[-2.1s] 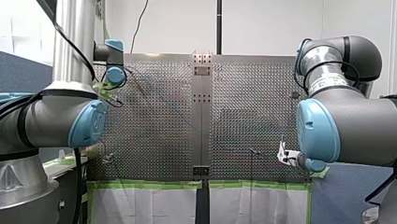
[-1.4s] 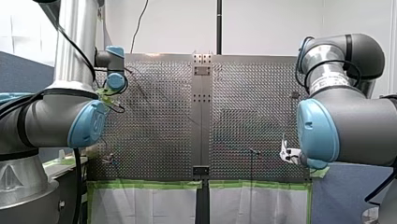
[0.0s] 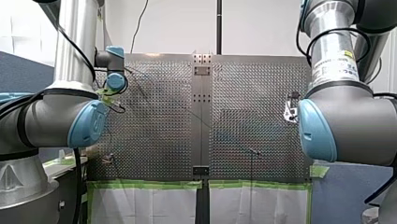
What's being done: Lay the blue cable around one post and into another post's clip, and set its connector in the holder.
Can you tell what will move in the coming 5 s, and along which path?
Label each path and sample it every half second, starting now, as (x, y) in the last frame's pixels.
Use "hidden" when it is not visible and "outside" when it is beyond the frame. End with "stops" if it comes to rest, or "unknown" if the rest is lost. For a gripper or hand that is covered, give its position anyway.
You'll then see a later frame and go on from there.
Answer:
robot's right gripper: (298, 115) (298, 109) (300, 105) (299, 85) (301, 93) (301, 96) (301, 94) (299, 96) stops

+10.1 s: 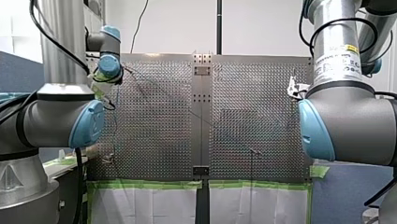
robot's left gripper: (116, 80) (110, 76) (109, 68) (117, 61) (119, 61) stops

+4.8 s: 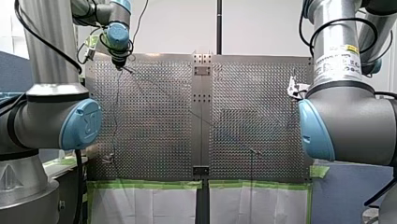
robot's left gripper: (121, 63) (120, 63) (120, 62) (120, 63) (129, 71) (140, 92) (143, 115) (140, 135) (149, 145) (167, 142) (175, 136)

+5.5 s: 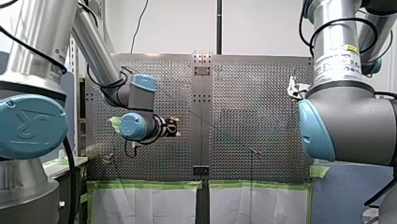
robot's left gripper: (176, 128) (170, 123) (157, 124) (153, 126) stops

